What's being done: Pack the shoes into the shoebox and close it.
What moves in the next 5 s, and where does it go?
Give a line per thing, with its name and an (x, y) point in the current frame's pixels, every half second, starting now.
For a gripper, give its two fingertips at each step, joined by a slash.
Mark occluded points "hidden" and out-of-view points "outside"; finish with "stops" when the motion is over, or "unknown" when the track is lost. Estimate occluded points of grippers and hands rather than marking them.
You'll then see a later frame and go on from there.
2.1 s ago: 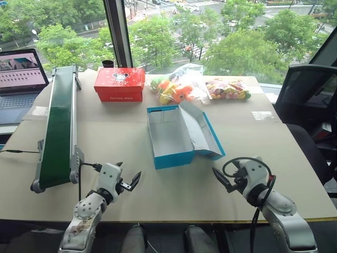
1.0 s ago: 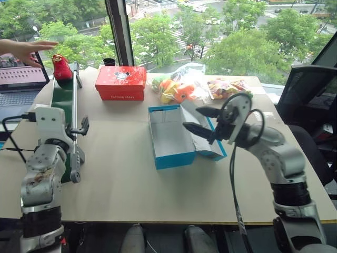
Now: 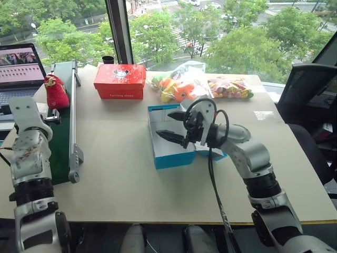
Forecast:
red shoe with yellow laces: (56, 93) (54, 108) (54, 115) (92, 95) (157, 74) (174, 80) (179, 82) (177, 82) (172, 83) (171, 108) (176, 128)
left gripper: (26, 109)/(55, 109) (35, 110)/(57, 110) (43, 110)/(59, 111) (82, 94)/(95, 95) (148, 75)/(158, 77) (165, 81)/(175, 82) (169, 83)/(180, 84) (167, 83)/(182, 83) (154, 82)/(178, 81) (125, 84)/(148, 84) (132, 87)/(155, 90)
right gripper: (155, 132)/(167, 114) (159, 129)/(172, 113) (161, 127)/(174, 112) (174, 106)/(183, 97) (195, 75)/(199, 74) (195, 73)/(199, 72) (186, 75)/(191, 72) (181, 78)/(186, 76) (178, 81)/(180, 76) (176, 106)/(174, 87) (176, 124)/(174, 108)

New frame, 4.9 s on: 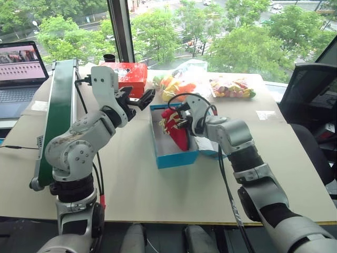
red shoe with yellow laces: hidden hidden (58, 64) (59, 74) (56, 91) (52, 112) (60, 108) (147, 90) (160, 95) (167, 100) (176, 104)
left gripper: (132, 87)/(155, 90) (133, 86)/(155, 90) (56, 110)/(84, 111) (19, 128)/(47, 127) (23, 127)/(52, 127) (32, 125)/(59, 126) (54, 117)/(69, 119) (142, 102)/(155, 103) (144, 105)/(160, 108) (137, 106)/(156, 111) (117, 110)/(139, 118)
right gripper: (177, 125)/(174, 109) (174, 120)/(172, 105) (160, 117)/(169, 101) (148, 136)/(158, 120) (148, 139)/(159, 123) (151, 138)/(163, 122) (152, 135)/(164, 120) (163, 97)/(168, 96) (165, 98)/(170, 96) (169, 96)/(173, 94) (173, 95)/(177, 93)

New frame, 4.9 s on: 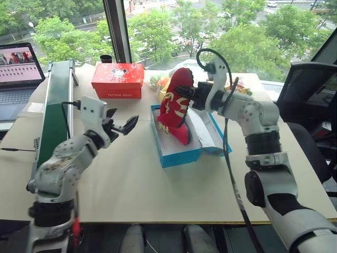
red shoe with yellow laces: (176, 127) (177, 128) (170, 137) (170, 137) (170, 137) (170, 137) (170, 137) (170, 137) hidden hidden hidden
red shoe with yellow laces: (176, 99) (175, 123) (174, 146) (172, 149) (172, 149) (172, 149) (172, 149) (172, 149) hidden hidden hidden
blue shoebox with hinged lid: (186, 134) (187, 134) (180, 141) (180, 141) (180, 141) (180, 141) (179, 141) (177, 140) (172, 142) stops
left gripper: (117, 109)/(138, 115) (120, 115)/(139, 128) (124, 124)/(143, 139) (123, 122)/(142, 138) (135, 123)/(149, 142) (138, 122)/(148, 142) (137, 123)/(146, 145) (130, 129)/(139, 150) (130, 133)/(139, 154) (139, 134)/(150, 154) (144, 135)/(158, 154)
right gripper: (174, 90)/(178, 88) (170, 115)/(174, 111) (168, 138)/(171, 131) (163, 153)/(161, 143) (199, 149)/(201, 140) (237, 155)/(242, 150) (220, 160)/(224, 159) (209, 148)/(213, 145) (191, 139)/(195, 138) (176, 141)/(180, 138) (186, 141)/(193, 131)

